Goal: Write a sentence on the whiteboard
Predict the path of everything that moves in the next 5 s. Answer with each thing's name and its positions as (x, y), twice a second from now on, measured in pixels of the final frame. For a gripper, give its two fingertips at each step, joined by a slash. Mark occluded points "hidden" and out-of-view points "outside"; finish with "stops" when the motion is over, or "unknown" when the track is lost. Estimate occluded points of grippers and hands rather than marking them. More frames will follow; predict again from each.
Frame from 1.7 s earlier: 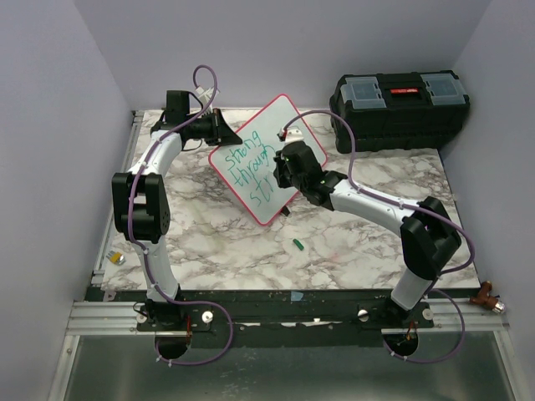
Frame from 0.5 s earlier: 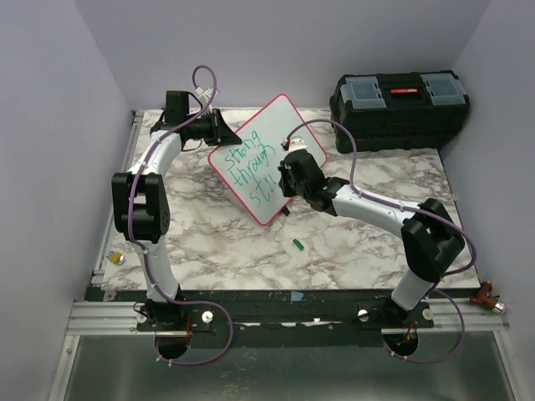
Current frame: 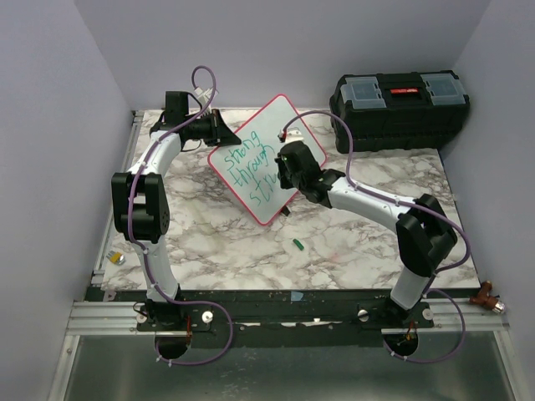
robot's right gripper: (279, 175)/(281, 175) (274, 174)/(276, 174) (272, 174)/(274, 174) (274, 174)/(276, 174) (287, 165)/(289, 164) (288, 163)/(290, 163) (286, 164)/(288, 163) (285, 164)/(286, 164) (282, 166)/(284, 166) (286, 171)/(287, 171) (285, 164)/(287, 164)

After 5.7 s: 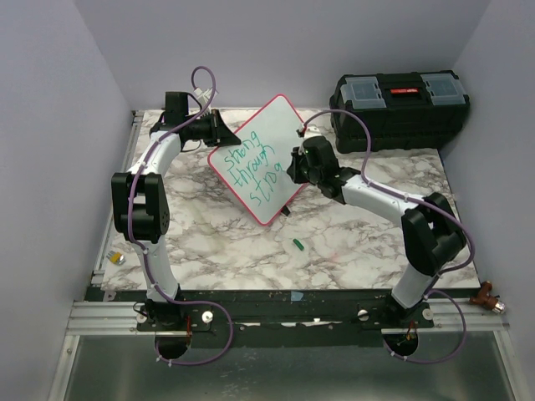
white marker with green tip: (290, 172) (292, 179) (292, 174) (294, 162) (294, 156) (292, 156) (290, 157) (291, 163) (292, 159) (292, 157) (296, 165)
robot's right gripper: (289, 171)/(290, 171) (291, 180)/(293, 179) (289, 179)/(290, 178) (293, 157)/(295, 157) (295, 155)/(296, 155) (291, 156)/(293, 155) (288, 157)/(289, 157) (290, 163)/(291, 163) (293, 160)/(294, 160) (291, 155)/(292, 155) (295, 165)/(296, 165)

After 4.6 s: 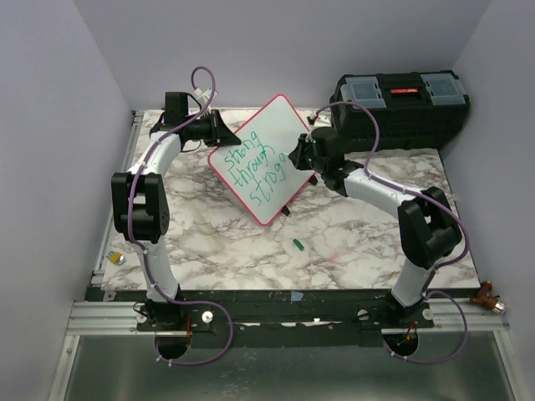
white marker with green tip: (292, 156) (296, 167) (298, 174) (296, 174) (293, 157) (291, 148) (293, 148) (295, 152) (299, 161) (299, 155) (302, 153)
robot's right gripper: (291, 156)/(292, 156) (296, 167)/(297, 167) (297, 174)/(299, 174) (294, 175)/(295, 175) (293, 154)/(294, 154) (292, 143)/(293, 143) (293, 146)/(294, 146) (293, 149)/(294, 149) (299, 161)/(300, 161) (299, 155)/(301, 155) (302, 152)/(303, 152)

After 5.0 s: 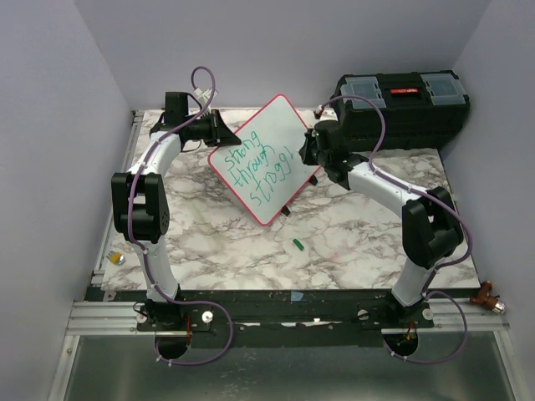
white marker with green tip: (302, 153) (301, 150) (300, 152) (302, 149) (301, 147) (301, 151) (301, 155) (305, 155) (304, 141) stops
robot's right gripper: (302, 151)/(303, 151) (301, 148)/(302, 148) (300, 151)/(301, 151) (301, 147)/(303, 147) (300, 146)/(301, 146) (299, 150)/(301, 150) (301, 153)/(303, 153) (305, 154)/(307, 154) (305, 139)/(307, 139) stops

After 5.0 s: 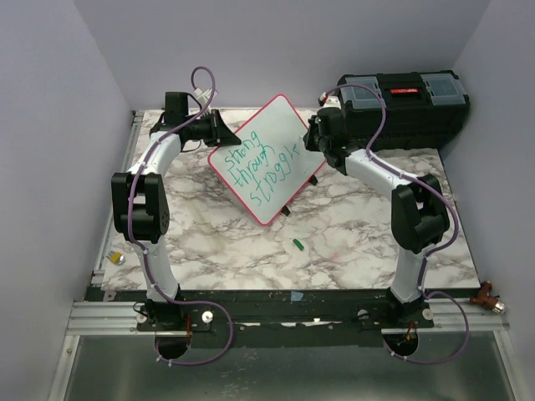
white marker with green tip: (305, 140) (306, 144) (306, 147) (307, 150) (308, 153) (311, 157) (317, 164) (320, 168) stops
robot's left gripper: (240, 141)/(240, 141) (240, 141)/(240, 141) (240, 142)/(240, 141) (240, 141)/(240, 141) (240, 142)/(240, 141) (240, 141)/(240, 141) (239, 142)/(239, 142) (237, 145)/(239, 145) (236, 146)/(241, 146) (234, 144)/(242, 143) (217, 135)/(226, 133)
robot's right gripper: (305, 138)/(306, 138) (304, 144)/(306, 144) (306, 147)/(307, 147) (309, 150)/(310, 150) (306, 152)/(307, 152) (315, 138)/(317, 138) (320, 158)/(321, 158) (319, 167)/(320, 167) stops

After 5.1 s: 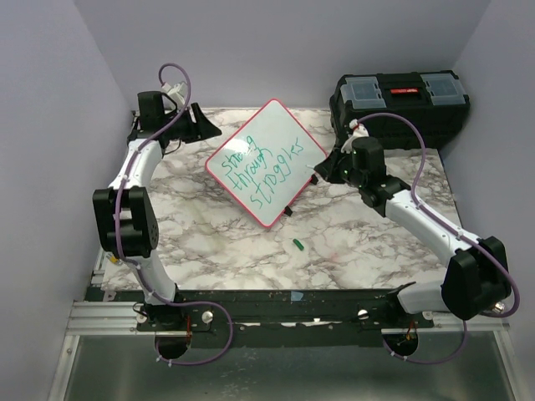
white marker with green tip: (318, 169) (318, 167) (329, 165) (341, 165) (348, 164) stops
robot's left gripper: (211, 133)/(221, 131) (207, 133)/(219, 133) (258, 192)/(269, 190) (261, 220)/(287, 210) (288, 246)/(306, 238) (293, 252)/(305, 246) (297, 250)/(302, 248) (297, 248)/(300, 247) (297, 248)/(302, 246) (293, 244)/(299, 242) (295, 242)/(295, 242)
robot's right gripper: (317, 168)/(318, 168) (317, 166)/(319, 166) (330, 164)/(331, 164) (346, 163)/(347, 164) (349, 162)/(351, 163) stops

